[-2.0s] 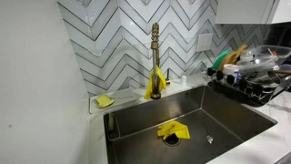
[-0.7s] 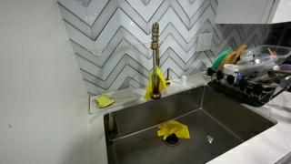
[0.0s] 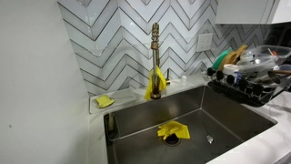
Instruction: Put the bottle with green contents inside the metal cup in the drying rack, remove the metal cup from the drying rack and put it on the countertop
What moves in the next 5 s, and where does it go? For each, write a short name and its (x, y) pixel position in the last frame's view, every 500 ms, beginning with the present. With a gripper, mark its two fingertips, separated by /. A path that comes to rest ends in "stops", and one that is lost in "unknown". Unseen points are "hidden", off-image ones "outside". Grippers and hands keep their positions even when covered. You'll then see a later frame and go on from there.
bottle with green contents: hidden hidden hidden hidden hidden hidden (285, 68) (281, 67) (281, 72) (281, 75) (281, 75)

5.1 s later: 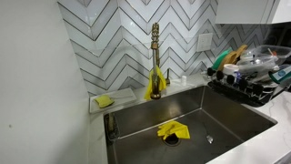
bottle with green contents: (281, 75) (277, 77) (272, 78) (268, 78) (265, 77) (265, 77) (268, 72) (269, 70) (268, 71) (267, 72) (266, 73)
metal cup: (268, 80) (268, 80) (266, 80) (264, 79) (261, 78) (261, 78) (266, 73) (267, 71) (266, 72) (264, 74) (263, 75)
black robot gripper: outside outside outside outside (271, 63)/(280, 75) (267, 63)/(276, 73) (264, 63)/(277, 71) (261, 64)/(278, 71) (258, 65)/(277, 73) (256, 67)/(275, 75) (256, 68)/(274, 76)

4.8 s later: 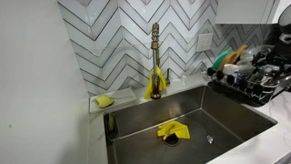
bottle with green contents: (266, 73) (266, 73) (274, 73) (282, 73) (286, 75) hidden hidden hidden hidden hidden hidden
metal cup: (263, 75) (264, 75) (270, 74) (278, 73) (281, 74) hidden hidden hidden hidden hidden hidden
black robot gripper: (256, 68)/(274, 76) (256, 68)/(275, 76) (264, 66)/(281, 75) (274, 63)/(288, 75) (278, 63)/(289, 77) outside outside outside outside outside outside

